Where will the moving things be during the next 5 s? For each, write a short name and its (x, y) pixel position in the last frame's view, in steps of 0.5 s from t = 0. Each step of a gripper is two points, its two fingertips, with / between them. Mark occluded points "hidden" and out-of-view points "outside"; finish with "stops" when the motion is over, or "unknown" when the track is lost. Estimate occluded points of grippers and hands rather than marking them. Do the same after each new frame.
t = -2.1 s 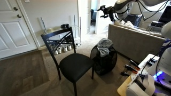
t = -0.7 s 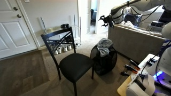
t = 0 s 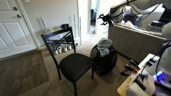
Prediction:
gripper: (100, 24)/(98, 19) (101, 25)/(98, 20) (105, 29)/(101, 25) (106, 33)/(102, 29) (105, 33)/(102, 29) (106, 35)/(104, 31) (105, 35)/(104, 31) (106, 36)/(104, 33) (106, 40)/(105, 37) (105, 41)/(106, 39) (106, 39)/(109, 36)

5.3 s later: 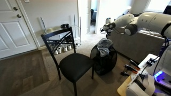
gripper: (108, 39)/(110, 36) (108, 39)/(110, 36) (107, 41)/(110, 38) (110, 42)/(113, 40) (108, 44)/(111, 42) (109, 44)/(111, 43) (110, 43)/(112, 42) (114, 41)/(117, 38) (110, 44)/(113, 42) (110, 45)/(112, 43) (112, 45)/(115, 43)

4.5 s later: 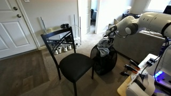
gripper: (109, 45)/(112, 43) (112, 45)/(115, 43) (113, 46)/(116, 44) (112, 45)/(115, 43) (111, 43)/(114, 41) (111, 44)/(114, 41) (110, 44)/(113, 41) (109, 46)/(111, 44) (110, 47)/(113, 45) (113, 47)/(116, 45) (110, 48)/(113, 46)

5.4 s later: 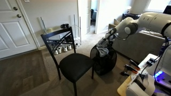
gripper: (109, 49)/(111, 46) (109, 48)/(111, 47) (111, 47)/(112, 46) (111, 46)/(111, 46) (110, 45)/(110, 45) (110, 45)/(110, 45) (112, 43)/(113, 43) (113, 42)/(113, 42) (110, 43)/(110, 43) (108, 47)/(108, 47) (105, 51)/(105, 50)

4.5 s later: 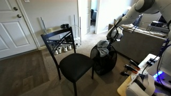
gripper: (108, 47)/(108, 47) (105, 51)/(105, 50) (106, 51)/(106, 50) (106, 51)/(106, 50) (106, 51)/(106, 50) (108, 47)/(107, 45) (110, 44)/(110, 40) (107, 44)/(107, 41) (106, 46)/(106, 43) (106, 49)/(107, 46) (108, 52)/(107, 49)

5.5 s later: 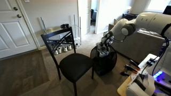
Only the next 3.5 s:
gripper: (108, 52)/(108, 50) (108, 50)/(107, 47) (108, 47)/(108, 44) (109, 46)/(108, 42) (110, 45)/(109, 41) stops

